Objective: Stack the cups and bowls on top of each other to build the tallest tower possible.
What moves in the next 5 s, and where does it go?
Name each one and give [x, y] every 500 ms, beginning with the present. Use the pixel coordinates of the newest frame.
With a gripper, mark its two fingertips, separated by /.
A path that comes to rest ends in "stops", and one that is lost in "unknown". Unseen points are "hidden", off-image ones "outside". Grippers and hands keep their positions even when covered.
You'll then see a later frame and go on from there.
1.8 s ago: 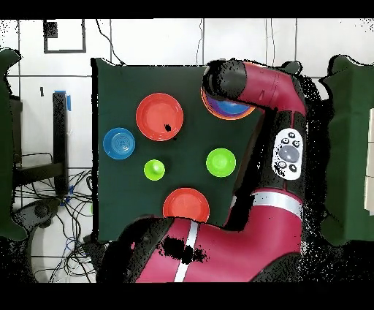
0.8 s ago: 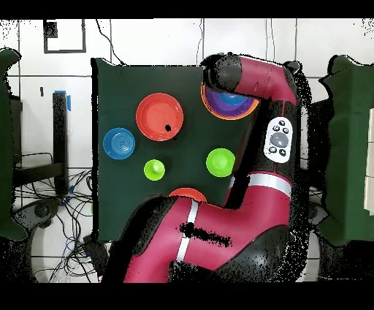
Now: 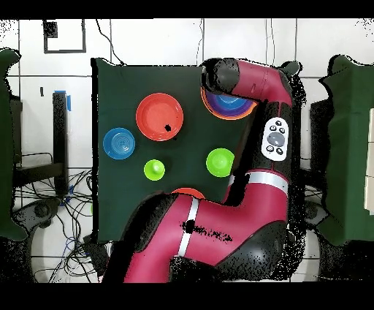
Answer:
gripper: [228, 74]/[229, 78] [226, 70]/[230, 82] [226, 69]/[230, 80] [214, 61]/[219, 73] [192, 57]/[198, 69] [180, 72]/[186, 84] [180, 93]/[185, 105] [183, 108]/[187, 119] [185, 114]/[190, 125] [183, 117]/[187, 128] [176, 115]/[181, 126]

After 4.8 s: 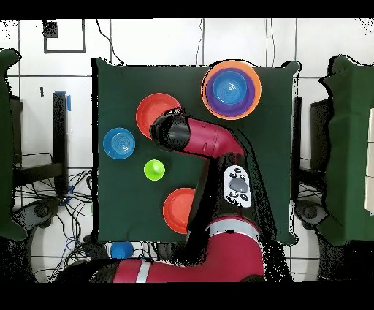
red bowl: [160, 117] [160, 117] [160, 117] [160, 117] [160, 117] [160, 117] [160, 117] [165, 122] [169, 127] stops
gripper: [178, 116]/[182, 127] [175, 112]/[180, 123] [175, 111]/[179, 122] [169, 116]/[174, 126] [168, 129]/[168, 129] [169, 126]/[169, 126] [169, 119]/[173, 129] [173, 123]/[177, 133] [179, 130]/[184, 140] [180, 132]/[185, 142] [183, 132]/[188, 141]

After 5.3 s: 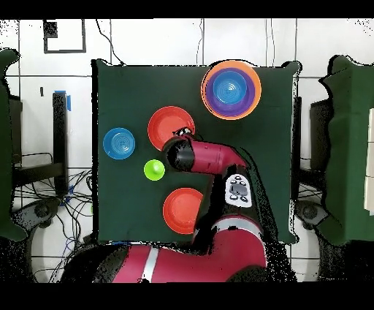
gripper: [187, 132]/[192, 142] [204, 138]/[209, 147] [207, 144]/[211, 154] [201, 139]/[206, 148] [199, 133]/[204, 142] [198, 133]/[204, 142] [195, 137]/[201, 145] [191, 135]/[197, 144] [190, 135]/[196, 144] [188, 137]/[195, 146] [183, 146]/[190, 155]

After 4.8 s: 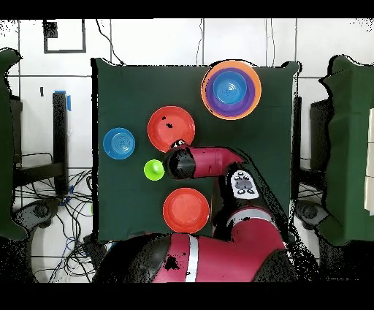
red bowl: [171, 129] [175, 134] [175, 134] [173, 130] [177, 124] [185, 122] [188, 121] [185, 119] [180, 109] [183, 97] [199, 87]
gripper: [184, 145]/[191, 153] [185, 150]/[187, 152] [186, 149]/[187, 150] [187, 147]/[188, 148] [193, 137]/[193, 137] [202, 137]/[202, 137] [206, 135]/[206, 135] [203, 137]/[203, 137] [194, 131]/[194, 131] [202, 114]/[202, 114] [216, 107]/[216, 107]

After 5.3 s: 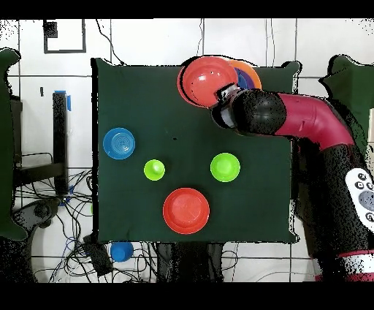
red bowl: [209, 82] [226, 73] [229, 73] [229, 76] [231, 79] [231, 79] [231, 78] [232, 79] [233, 80] [231, 82] [227, 85]
gripper: [227, 99]/[227, 99] [245, 90]/[245, 90] [247, 92]/[247, 92] [242, 96]/[242, 96] [243, 100]/[243, 100] [244, 100]/[244, 100] [245, 98]/[245, 98] [251, 93]/[251, 93] [253, 95]/[253, 95] [250, 97]/[250, 97] [247, 100]/[247, 100]

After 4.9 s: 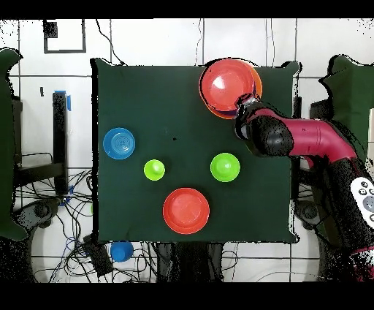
red bowl: [227, 85] [227, 85] [228, 84] [231, 80] [234, 81] stops
gripper: [247, 99]/[247, 99] [247, 100]/[247, 100] [248, 99]/[248, 99] [251, 94]/[251, 94] [249, 91]/[254, 99] [246, 98]/[252, 108] [245, 96]/[251, 106] [237, 93]/[244, 103] [226, 89]/[233, 99] [218, 97]/[225, 107] [203, 113]/[211, 123]

